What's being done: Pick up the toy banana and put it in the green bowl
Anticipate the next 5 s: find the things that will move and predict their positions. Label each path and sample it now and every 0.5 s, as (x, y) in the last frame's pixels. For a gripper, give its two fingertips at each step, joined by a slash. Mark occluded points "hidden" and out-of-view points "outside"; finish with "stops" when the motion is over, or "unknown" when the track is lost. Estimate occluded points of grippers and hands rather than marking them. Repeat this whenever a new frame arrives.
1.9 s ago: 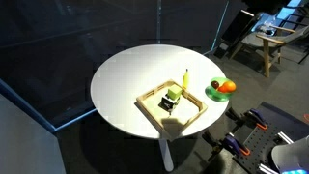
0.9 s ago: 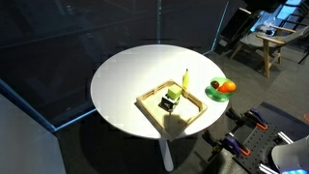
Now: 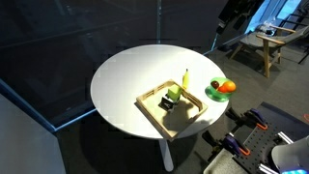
gripper: (236, 30)/(220, 34) (231, 29)/(214, 34) (223, 37)/(207, 40) (222, 42)/(207, 44) (222, 42)/(206, 45) (222, 43)/(206, 46) (217, 49)/(202, 52) (211, 52)/(197, 54) (206, 57)/(192, 59) (201, 64)/(188, 66) (200, 69)/(187, 70)

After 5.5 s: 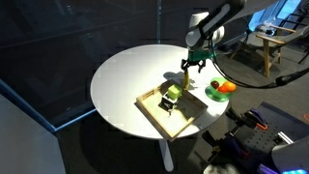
yellow toy banana: (186, 79) (186, 79) (186, 79) (186, 79) (186, 79) (187, 80) (189, 79) (190, 77) (193, 73) (200, 72) (207, 73)
gripper: (199, 73)/(186, 74) (198, 77)/(185, 78) (197, 78)/(184, 79) (195, 78)/(183, 79) (196, 79)/(184, 80) (195, 80)/(185, 81) (192, 81)/(186, 81) (193, 77)/(187, 77) (196, 73)/(190, 73) (203, 72)/(196, 72) (211, 72)/(204, 72)

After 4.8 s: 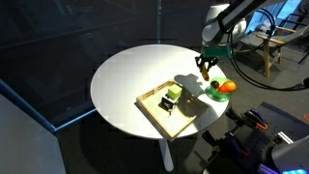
yellow toy banana: (205, 72) (210, 74) (212, 76) (213, 76) (213, 76) (215, 76) (217, 76) (220, 75) (221, 76) (223, 75) (225, 76)
gripper: (208, 72)/(201, 72) (213, 73)/(207, 73) (216, 75)/(209, 75) (216, 75)/(209, 75) (216, 75)/(209, 75) (216, 75)/(209, 75) (220, 73)/(213, 73) (223, 77)/(216, 76) (224, 78)/(217, 77) (227, 78)/(220, 77) (228, 79)/(221, 77)

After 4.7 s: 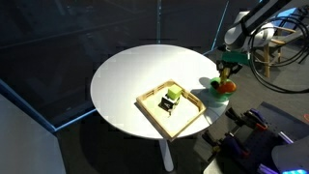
gripper: (228, 78)/(221, 77) (228, 79)/(221, 78) (231, 79)/(220, 77) (234, 79)/(219, 76) (235, 77)/(219, 75) (235, 72)/(219, 71) (232, 68)/(216, 68) (229, 65)/(214, 67) (227, 63)/(212, 66) (228, 61)/(214, 65) (232, 59)/(218, 64)

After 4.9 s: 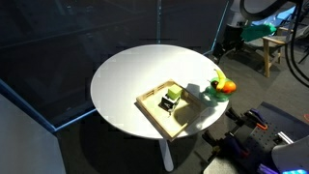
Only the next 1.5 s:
gripper: (231, 60)/(217, 64) (234, 56)/(220, 60) (235, 53)/(221, 57) (235, 54)/(221, 57)

